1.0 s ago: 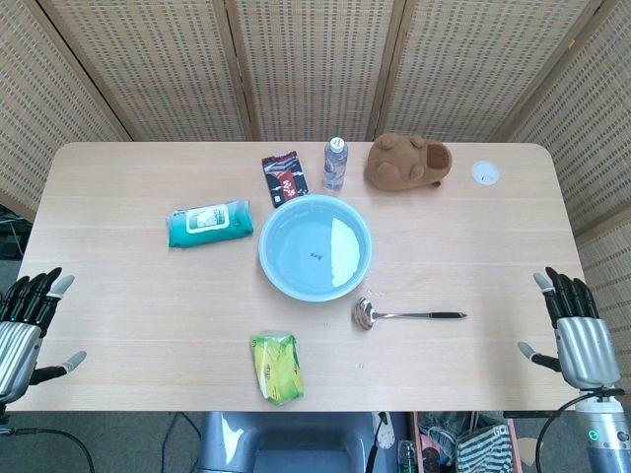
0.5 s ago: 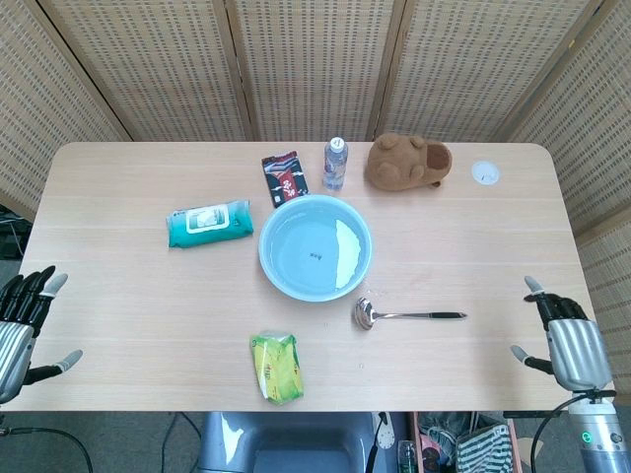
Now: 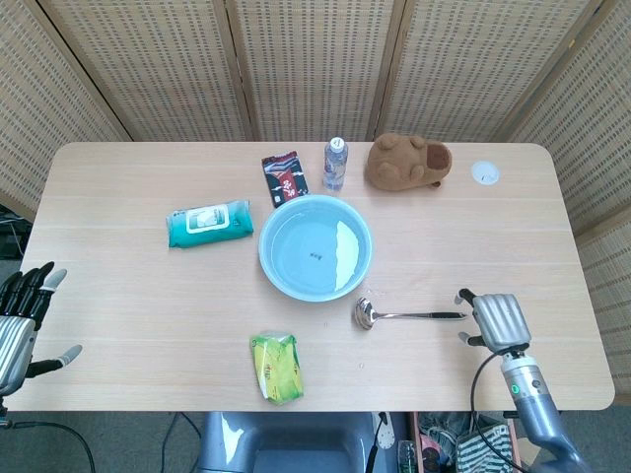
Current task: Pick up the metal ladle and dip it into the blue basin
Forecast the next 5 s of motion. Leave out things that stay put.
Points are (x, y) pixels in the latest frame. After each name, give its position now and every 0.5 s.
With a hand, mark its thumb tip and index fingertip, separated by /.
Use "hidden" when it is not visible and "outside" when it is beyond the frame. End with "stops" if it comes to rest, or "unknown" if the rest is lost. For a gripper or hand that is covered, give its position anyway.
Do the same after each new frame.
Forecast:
metal ladle with black handle: (409, 315) (409, 315) (409, 315) (409, 315) (409, 315) (409, 315) (406, 312) (394, 298) (370, 257) (355, 227) (358, 220)
left robot hand: (81, 347)/(66, 271) (81, 346)/(66, 270) (82, 347)/(69, 271) (83, 346)/(70, 270) (83, 346)/(71, 270) (85, 346)/(73, 271) (85, 348)/(74, 272) (83, 344)/(70, 267) (80, 337)/(65, 261) (79, 333)/(64, 257) (78, 331)/(63, 256)
right robot hand: (460, 335)/(456, 301) (434, 319)/(432, 299) (439, 320)/(435, 305) (437, 319)/(433, 308) (435, 319)/(432, 308) (436, 317)/(433, 307) (438, 312)/(437, 301) (431, 294)/(428, 282) (407, 252)/(402, 240) (379, 224)/(375, 212) (367, 219)/(362, 207)

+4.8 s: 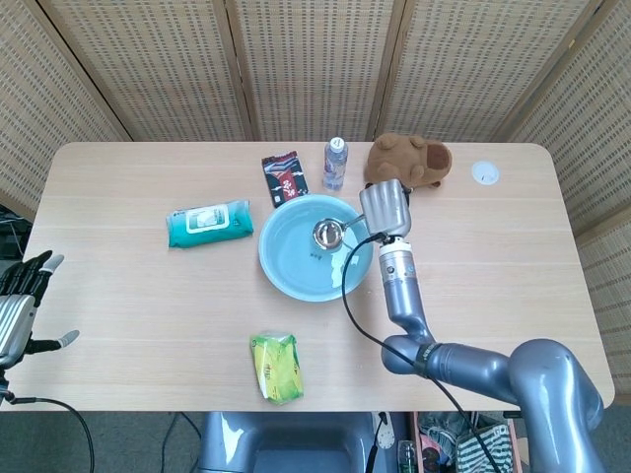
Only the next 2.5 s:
metal ladle with black handle: (359, 219) (356, 221) (354, 233) (353, 247) (353, 243) (353, 237)
right robot hand: (371, 218)/(367, 205) (361, 222)/(355, 210) (358, 235)/(352, 223) (367, 245)/(362, 233) (377, 240)/(373, 228) (383, 235)/(380, 223)

